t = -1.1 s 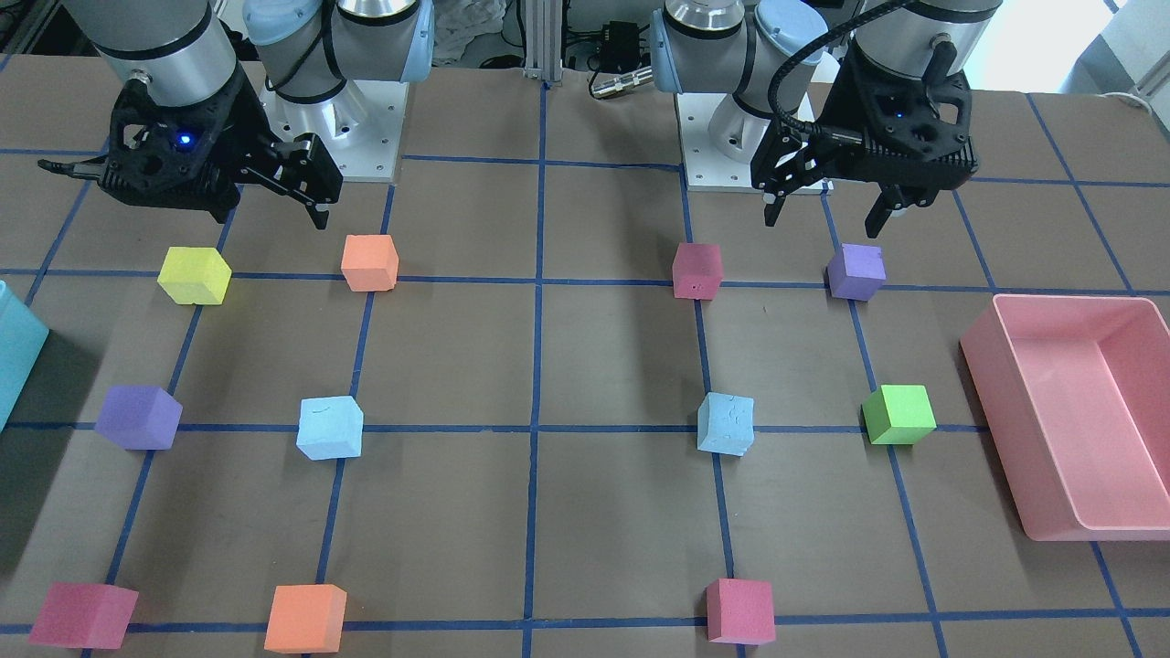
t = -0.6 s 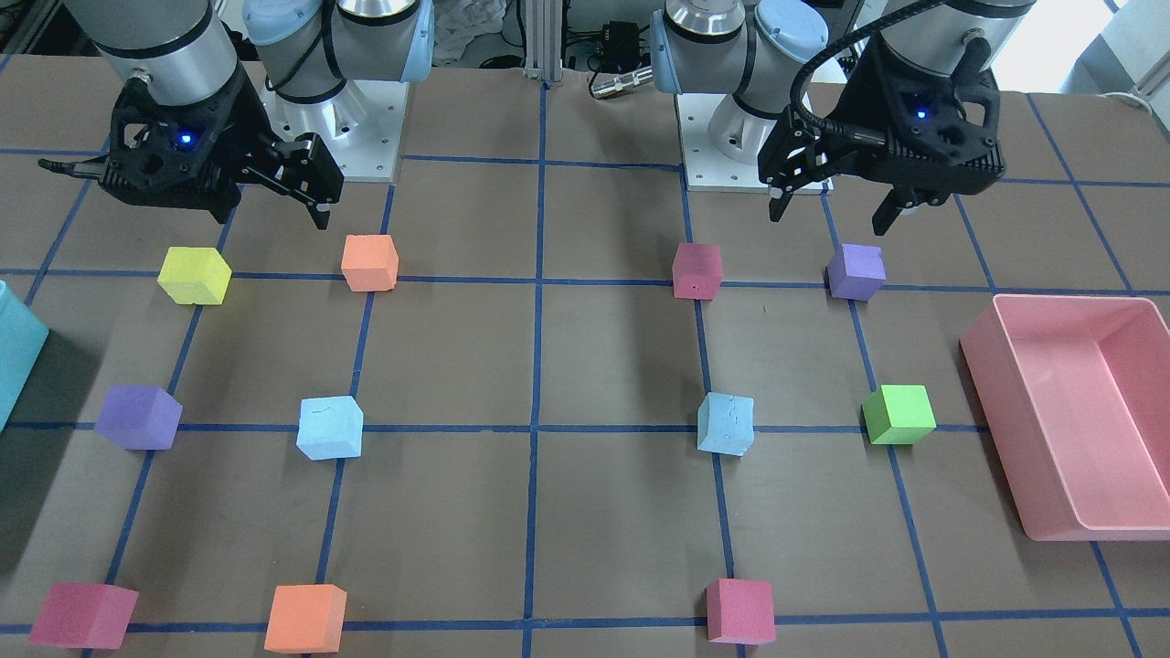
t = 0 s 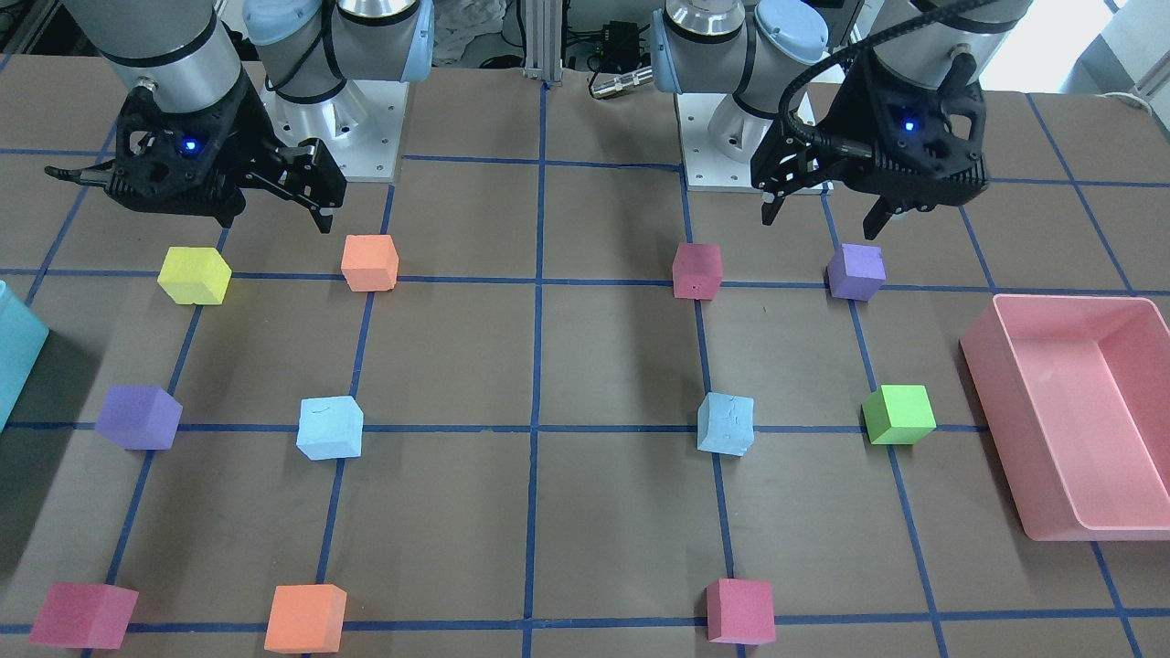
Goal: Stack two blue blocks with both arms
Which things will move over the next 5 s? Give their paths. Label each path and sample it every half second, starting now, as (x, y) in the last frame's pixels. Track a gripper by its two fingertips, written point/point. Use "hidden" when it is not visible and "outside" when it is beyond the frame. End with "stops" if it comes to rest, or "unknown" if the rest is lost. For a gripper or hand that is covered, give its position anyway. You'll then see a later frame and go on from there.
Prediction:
light blue block: (331, 428) (331, 428) (331, 428) (331, 428) (331, 428) (332, 434) (333, 440) (407, 456) (487, 469) (508, 465) (528, 461)
robot's left gripper: (859, 236)/(767, 223) (847, 245)/(758, 232) (831, 271)/(746, 259) (791, 347)/(718, 337) (779, 390)/(710, 381) (762, 413)/(696, 404) (756, 423)/(692, 414) (748, 428)/(696, 420) (738, 429)/(702, 424) (737, 431)/(702, 425) (735, 438)/(699, 433)
robot's right gripper: (326, 229)/(236, 224) (329, 307)/(243, 301) (344, 406)/(265, 406) (356, 430)/(282, 434) (359, 426)/(286, 430) (360, 428)/(293, 431) (348, 436)/(304, 437) (420, 461)/(374, 458) (517, 464)/(473, 459) (539, 460)/(498, 455) (545, 459)/(504, 455)

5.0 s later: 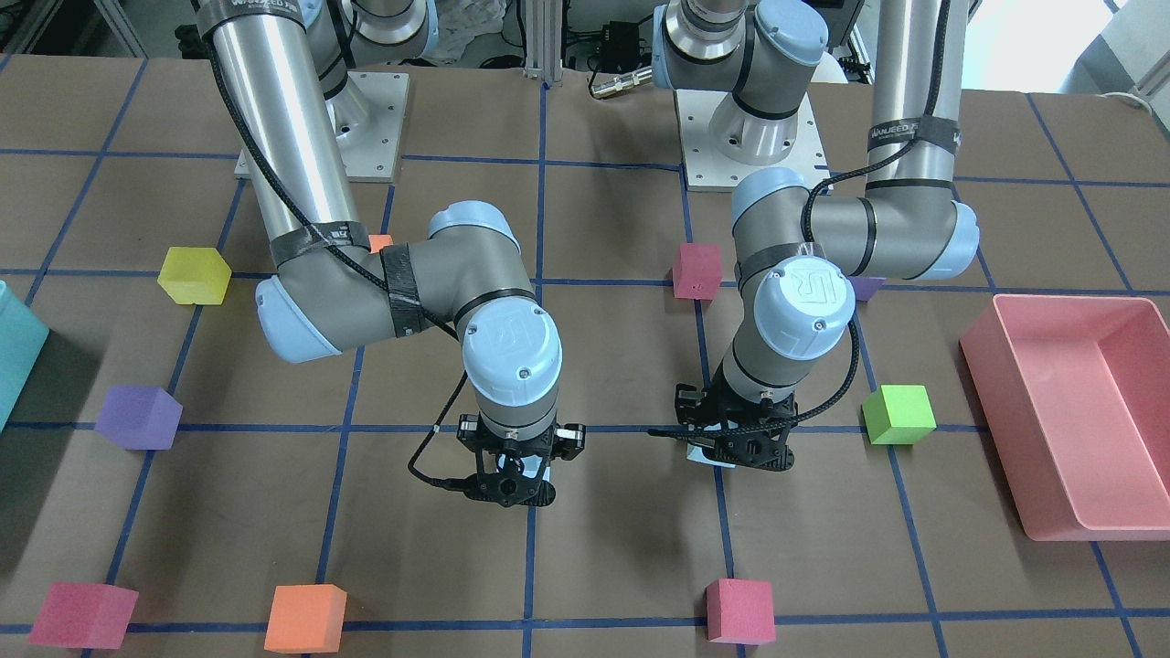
light blue block: (715, 435) (705, 435) (696, 435) (678, 435) (611, 436) (545, 437) (533, 436) stops
robot's left gripper: (735, 438)/(699, 433) (731, 441)/(693, 437) (725, 441)/(686, 439) (702, 437)/(662, 436) (636, 437)/(596, 439) (581, 445)/(541, 446) (554, 444)/(514, 445) (549, 439)/(509, 440) (548, 439)/(509, 440) (563, 438)/(498, 442) (586, 432)/(509, 434)
robot's right gripper: (545, 459)/(504, 455) (547, 458)/(509, 455) (558, 459)/(493, 453) (492, 448)/(414, 440) (373, 377)/(286, 368) (337, 315)/(250, 302) (331, 294)/(244, 280) (330, 257)/(240, 250) (325, 248)/(236, 243) stops

